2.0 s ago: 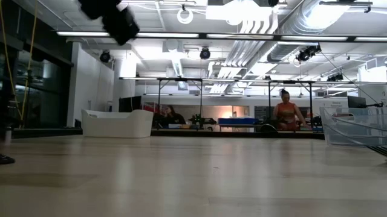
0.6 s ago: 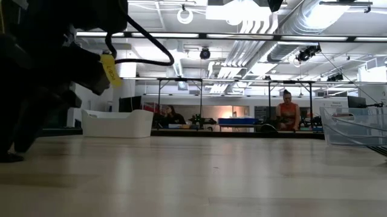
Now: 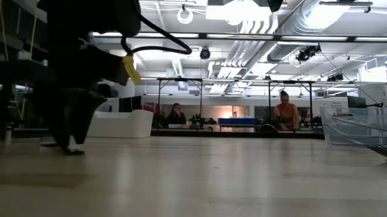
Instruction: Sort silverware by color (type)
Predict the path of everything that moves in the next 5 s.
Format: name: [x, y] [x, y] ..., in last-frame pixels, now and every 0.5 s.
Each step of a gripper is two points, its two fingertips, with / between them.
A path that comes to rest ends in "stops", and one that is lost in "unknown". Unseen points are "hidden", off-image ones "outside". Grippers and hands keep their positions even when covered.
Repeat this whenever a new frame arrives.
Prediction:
dark metal fork: [62, 148] [71, 146] [71, 146] [71, 146] [71, 146] [71, 146] [86, 122] [133, 44] [142, 24] [149, 16] [156, 13]
robot's left gripper: [79, 146]/[65, 149] [99, 111]/[84, 111] [79, 129]/[61, 131] [76, 145]/[57, 147] [68, 152]/[52, 154] [63, 153]/[62, 153] [73, 139]/[73, 139] [149, 30]/[149, 30] [146, 19]/[146, 19] outside outside

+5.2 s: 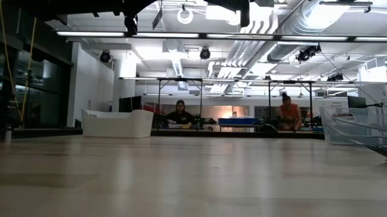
dark metal fork: [159, 13] [170, 13] [181, 12] [192, 12] [192, 11] [190, 9] [201, 9] [220, 10] [239, 12] [247, 12] [247, 12]

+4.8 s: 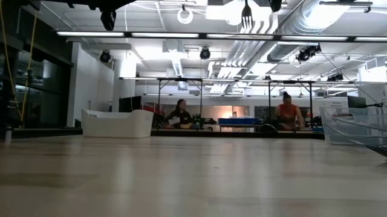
dark metal fork: [247, 12] [248, 12] [246, 12] [247, 13] [263, 23] [324, 53] [359, 77] [366, 104] [366, 113] [365, 141] [365, 141]
robot's right gripper: outside outside outside outside [239, 0]/[239, 0] [323, 60]/[323, 60] [352, 77]/[352, 77] [376, 120]/[376, 120] [383, 122]/[383, 122] outside [269, 30]/[271, 47]

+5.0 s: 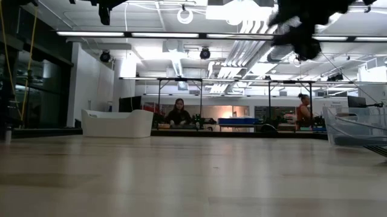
robot's left gripper: outside outside outside outside outside outside outside outside [143, 7]/outside [70, 72]/[45, 56] outside
robot's right gripper: [269, 30]/[271, 47] outside/[234, 2] outside outside outside outside outside outside outside outside outside

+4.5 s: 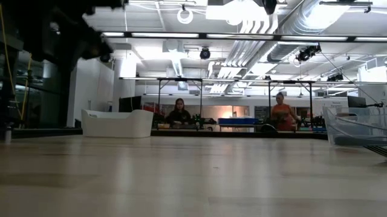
fork with peach handle: hidden hidden hidden hidden hidden hidden hidden hidden [15, 146] [77, 149] [119, 146]
robot's left gripper: [70, 72]/[45, 56] outside outside outside outside outside outside outside outside [71, 152]/[74, 149] [102, 123]/[102, 116]
robot's right gripper: outside outside [237, 3]/[237, 3] [237, 4]/[237, 4] [238, 5]/[238, 5] stops

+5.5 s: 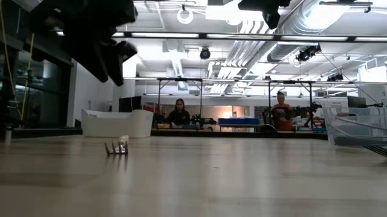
fork with peach handle: [119, 146] [119, 146] [119, 146] [119, 146] [119, 141] [124, 112] [142, 55] [149, 26] [151, 13] stops
robot's left gripper: [120, 85]/[107, 82] [131, 102]/[112, 103] [138, 137]/[116, 140] [129, 153]/[108, 155] [119, 155]/[117, 155] [134, 117]/[134, 117] [149, 54]/[149, 53] outside stops
robot's right gripper: [239, 8]/[239, 8] [240, 11]/[240, 11] [241, 13]/[241, 13] [242, 15]/[242, 15] [242, 15]/[242, 15] [243, 16]/[243, 16] [235, 28]/[235, 28] outside stops

